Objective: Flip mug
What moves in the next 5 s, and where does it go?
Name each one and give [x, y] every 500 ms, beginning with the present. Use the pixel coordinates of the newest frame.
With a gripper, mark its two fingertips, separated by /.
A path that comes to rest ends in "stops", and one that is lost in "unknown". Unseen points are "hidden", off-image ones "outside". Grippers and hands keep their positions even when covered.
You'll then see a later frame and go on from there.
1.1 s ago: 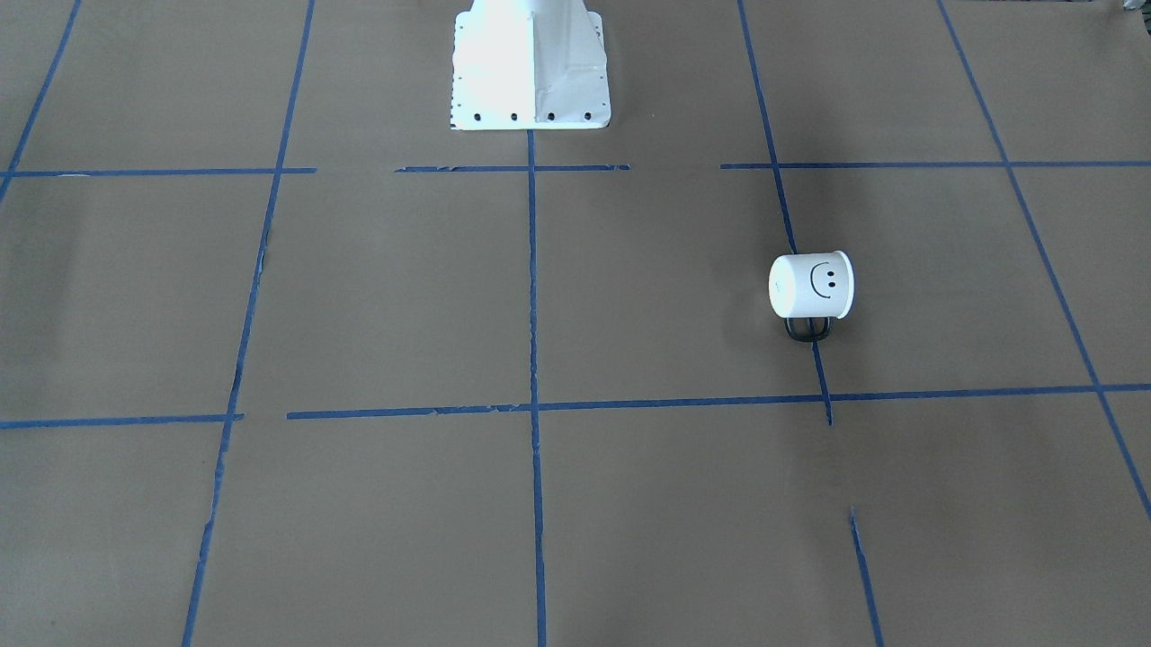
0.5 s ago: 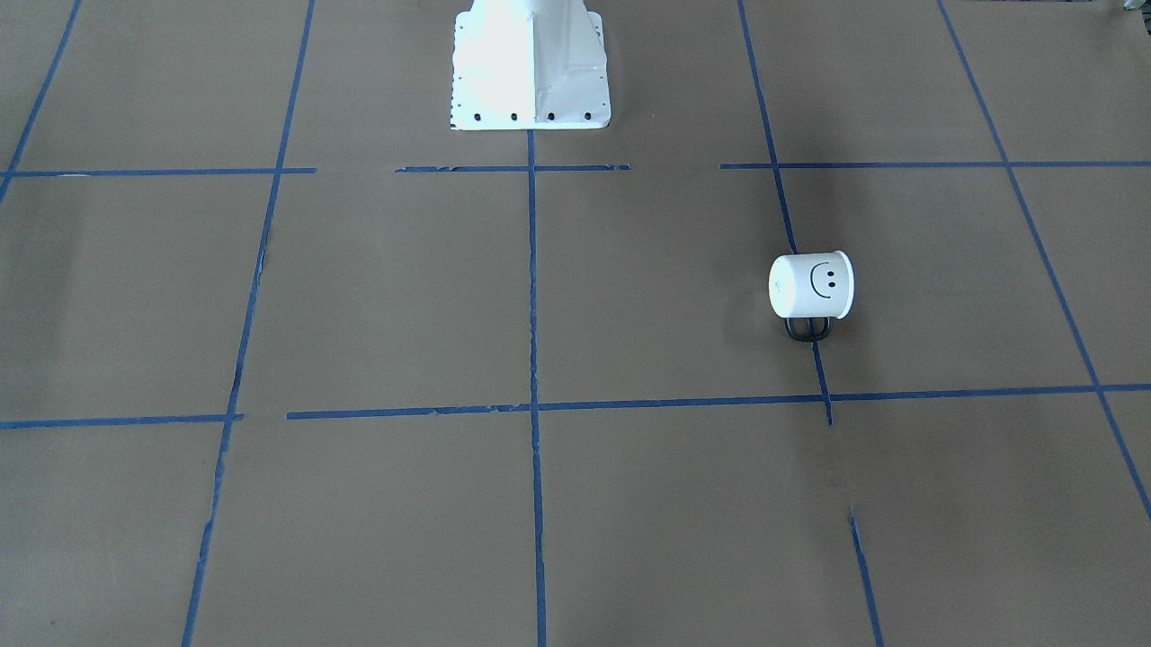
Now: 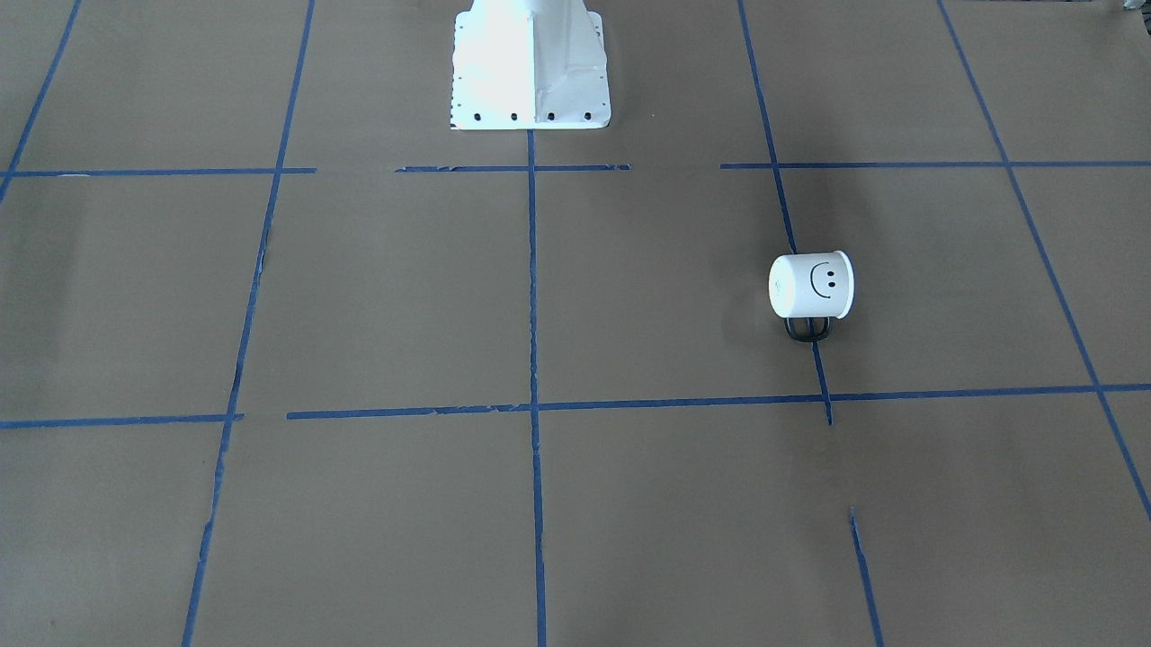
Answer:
white smiley mug with black handle: [811, 289] [811, 289] [811, 289] [811, 289] [807, 288] [804, 286] [792, 288] [775, 292] [758, 299] [700, 294] [617, 282]
robot's left gripper: outside outside/[1134, 254] [1028, 275]/[988, 265] [946, 279]/[920, 250] [864, 301]/[841, 272] [824, 290]/[804, 264] [778, 268]/[774, 262] [763, 279]/[762, 278] [748, 288]/[746, 288] [689, 315]/[686, 316] [604, 294]/[601, 296]

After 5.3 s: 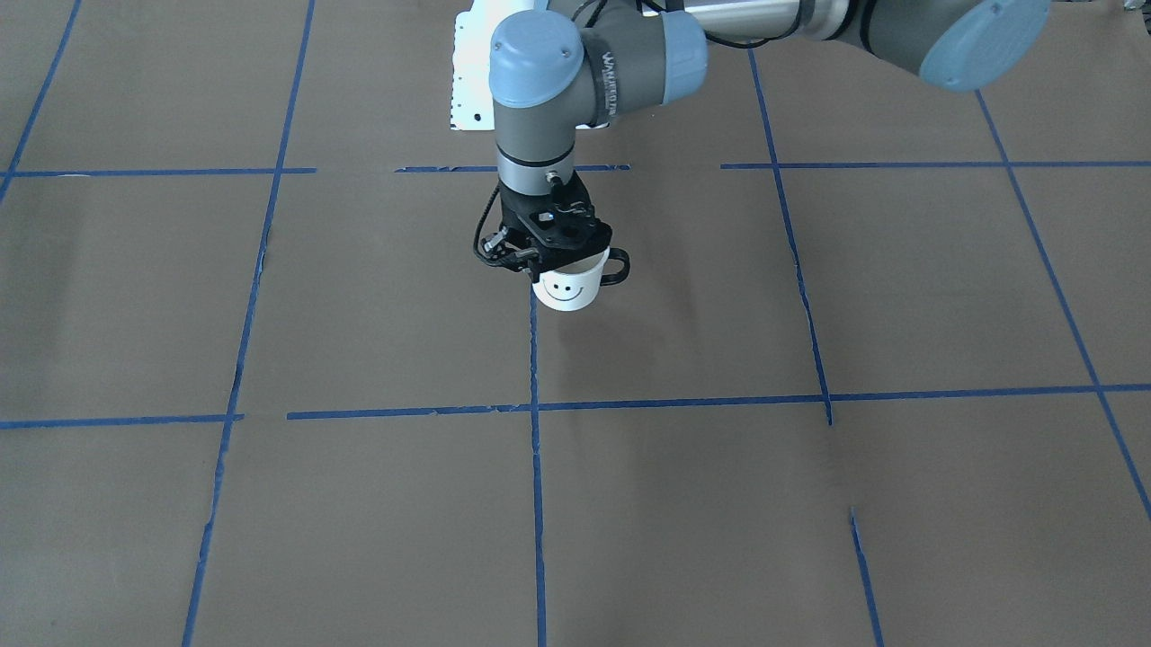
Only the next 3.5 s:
white smiley mug with black handle: [572, 275] [553, 272] [536, 270] stops
robot's left gripper: [545, 282]/[542, 284] [511, 276]/[507, 277] [540, 269]/[497, 285] [602, 265]/[532, 279] [864, 290]/[788, 290] outside/[1067, 261] outside outside

